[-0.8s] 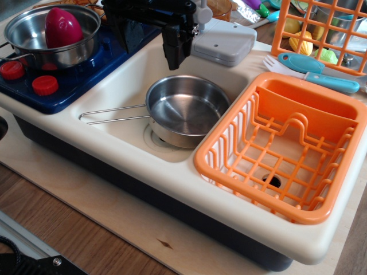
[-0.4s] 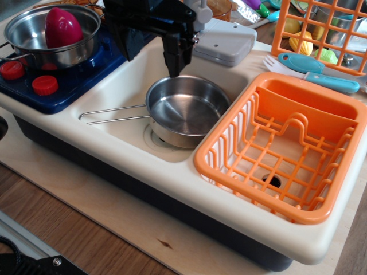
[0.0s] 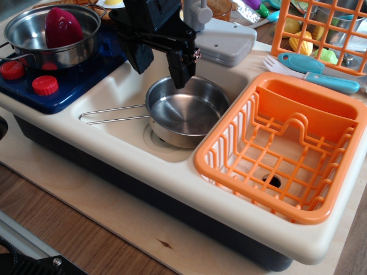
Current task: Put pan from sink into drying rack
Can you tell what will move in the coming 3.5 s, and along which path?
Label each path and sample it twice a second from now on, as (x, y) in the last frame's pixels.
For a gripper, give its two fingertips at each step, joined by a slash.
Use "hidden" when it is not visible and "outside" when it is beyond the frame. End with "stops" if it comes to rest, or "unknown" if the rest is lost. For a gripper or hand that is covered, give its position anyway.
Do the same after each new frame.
small steel pan with wire handle: (182, 112) (182, 112) (183, 113) (185, 104) (185, 93) (184, 77) (212, 77) (241, 81)
magenta toy vegetable: (63, 30) (63, 30) (63, 29) (59, 28) stops
black robot gripper: (140, 73)/(179, 88) (145, 91)/(181, 103) (147, 98)/(173, 108) (153, 84)/(168, 90) (157, 68)/(166, 72) (157, 49)/(165, 52) (179, 47)/(189, 50) (201, 50)/(213, 53)

